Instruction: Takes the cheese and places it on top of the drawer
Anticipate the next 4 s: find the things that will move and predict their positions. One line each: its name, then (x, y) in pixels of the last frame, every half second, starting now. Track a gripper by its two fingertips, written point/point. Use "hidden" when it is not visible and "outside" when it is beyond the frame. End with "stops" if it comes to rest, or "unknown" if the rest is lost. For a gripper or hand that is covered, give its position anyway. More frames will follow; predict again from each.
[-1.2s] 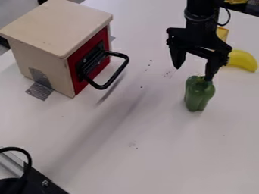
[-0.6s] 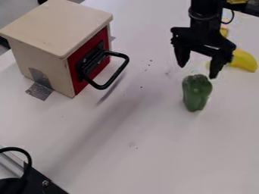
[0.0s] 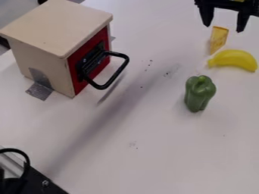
yellow cheese wedge: (219, 39) (219, 39) (217, 39) (210, 29) (201, 11) (157, 6) (125, 13) (105, 13) (89, 10)
black robot gripper: (207, 26)/(239, 32) (203, 30)/(231, 35) (203, 40)/(225, 45) (199, 33)/(217, 37) (191, 15)/(209, 17) (145, 9)/(163, 11) (112, 14)/(129, 18) (91, 13)/(108, 17) (76, 11)/(92, 15)

